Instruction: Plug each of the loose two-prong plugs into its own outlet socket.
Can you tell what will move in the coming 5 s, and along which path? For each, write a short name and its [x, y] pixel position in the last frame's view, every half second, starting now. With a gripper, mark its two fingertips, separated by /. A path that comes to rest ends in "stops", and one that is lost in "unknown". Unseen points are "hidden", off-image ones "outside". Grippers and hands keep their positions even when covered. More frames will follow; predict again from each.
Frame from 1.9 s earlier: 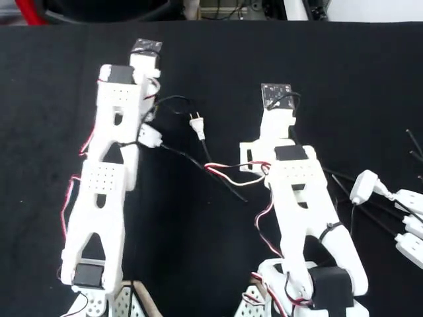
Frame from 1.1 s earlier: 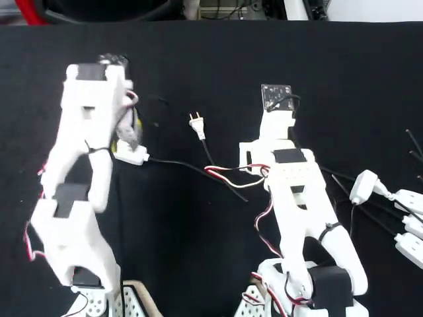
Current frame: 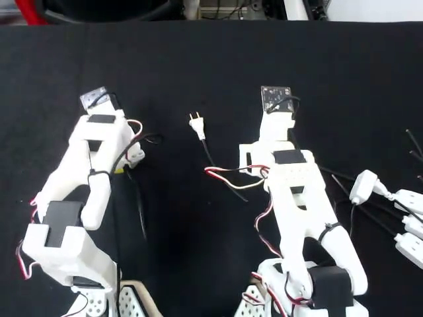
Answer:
white outlet socket with black cord: [124, 154] [119, 163] [117, 168] hidden hidden hidden [115, 167] [120, 170] [132, 177] [132, 180] [127, 180]
left gripper: [137, 156]/[117, 172] [122, 166]/[107, 180] [128, 195]/[120, 195] [145, 191]/[135, 194] [143, 191]/[134, 195] [147, 186]/[138, 188] [138, 174]/[131, 176] [135, 167]/[129, 173] [147, 167]/[140, 172] [150, 174]/[143, 178] [153, 184]/[146, 185]

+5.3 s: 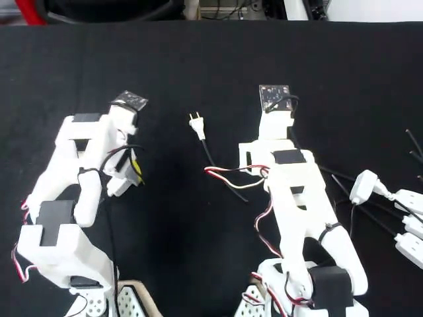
white outlet socket with black cord: [122, 182] [118, 179] [114, 176] [111, 174] stops
white two-prong plug with black cord: [198, 128] [198, 128] [198, 128] [198, 128] hidden hidden hidden [188, 184] [188, 182] [189, 180] [190, 178]
left gripper: [144, 184]/[137, 186] [141, 182]/[134, 184] [138, 180]/[131, 181] [134, 187]/[126, 189] [127, 208]/[120, 211] [126, 215]/[118, 218] [126, 218]/[118, 221] stops
right gripper: [272, 160]/[282, 160] [262, 164]/[272, 162] [252, 167]/[263, 164] [239, 168]/[251, 163] [220, 166]/[236, 158] [222, 167]/[236, 159] [229, 169]/[241, 160] [234, 170]/[244, 162] [230, 167]/[242, 163] [225, 164]/[240, 163] [219, 163]/[236, 165]

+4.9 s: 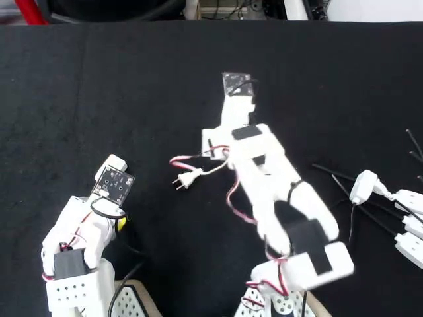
white two-prong plug with black cord: [190, 178] [191, 178] [192, 178] [196, 176] [196, 176] [200, 178] [205, 179] [214, 184] [217, 188] [215, 203] [214, 209]
right gripper: [222, 162]/[238, 164] [209, 167]/[226, 172] [196, 172]/[214, 181] [187, 173]/[203, 185] [188, 174]/[198, 185] [194, 178]/[204, 184] [200, 183]/[212, 182] [210, 190]/[221, 184] [215, 195]/[225, 188] [213, 210]/[223, 202] [212, 216]/[222, 209]

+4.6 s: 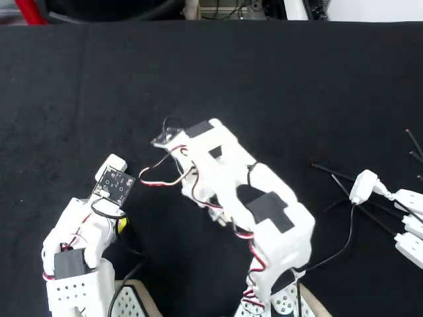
white two-prong plug with black cord: [213, 209] [215, 209] [215, 209] [214, 203] [215, 202] [214, 198] [212, 194] [210, 190] [210, 192] stops
right gripper: [211, 216]/[221, 208] [213, 217]/[222, 209] [213, 217]/[223, 209] [213, 210]/[224, 202] [213, 208]/[225, 200] [213, 203]/[226, 195] [213, 197]/[227, 188] [213, 192]/[228, 182] [210, 195]/[224, 186] [207, 200]/[219, 192] [207, 201]/[218, 193]

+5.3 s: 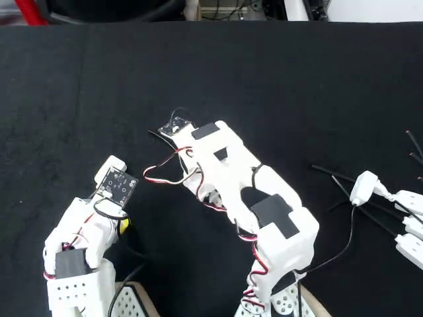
white two-prong plug with black cord: [211, 194] [209, 176] [190, 154] [169, 154] [163, 164] [161, 178] [167, 176] [180, 161] [176, 164] [164, 175] [162, 177]
left gripper: [130, 223]/[122, 226] [132, 221]/[124, 224] [144, 199]/[138, 204] [158, 173]/[155, 181] [154, 173]/[152, 181] [144, 166]/[143, 174] [148, 169]/[146, 177] [160, 185]/[156, 192] [161, 182]/[158, 189] [158, 183]/[155, 190] [150, 184]/[146, 192]
right gripper: [208, 201]/[218, 193] [206, 182]/[216, 175] [184, 158]/[197, 153] [158, 154]/[176, 153] [151, 162]/[167, 160] [148, 173]/[160, 169] [155, 172]/[167, 169] [170, 156]/[182, 154] [163, 158]/[175, 155] [151, 170]/[163, 166] [156, 171]/[168, 166]

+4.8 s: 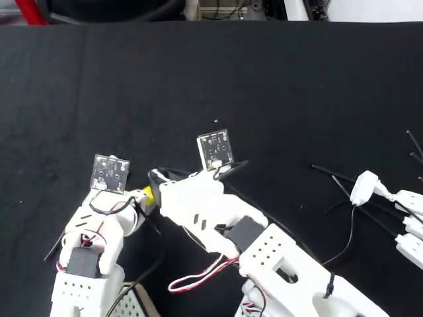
white outlet socket with black cord: [110, 172] [110, 172] [110, 172] [110, 172] [110, 173] [111, 173] [117, 170] [131, 167] [156, 177] [162, 186] [163, 186]
left gripper: [156, 185]/[153, 192] [140, 184]/[136, 191] [124, 183]/[119, 189] [108, 182]/[101, 188] [114, 185]/[108, 189] [121, 189]/[114, 191] [126, 185]/[119, 187] [137, 179]/[129, 182] [164, 194]/[157, 196] [158, 207]/[151, 210] [133, 203]/[124, 207]
right gripper: [149, 172]/[161, 168] [167, 168]/[178, 164] [184, 164]/[195, 159] [202, 160]/[212, 154] [210, 162]/[221, 156] [219, 164]/[229, 157] [223, 165]/[233, 158] [223, 165]/[233, 158] [223, 165]/[233, 158] [224, 167]/[233, 160] [225, 168]/[235, 161]

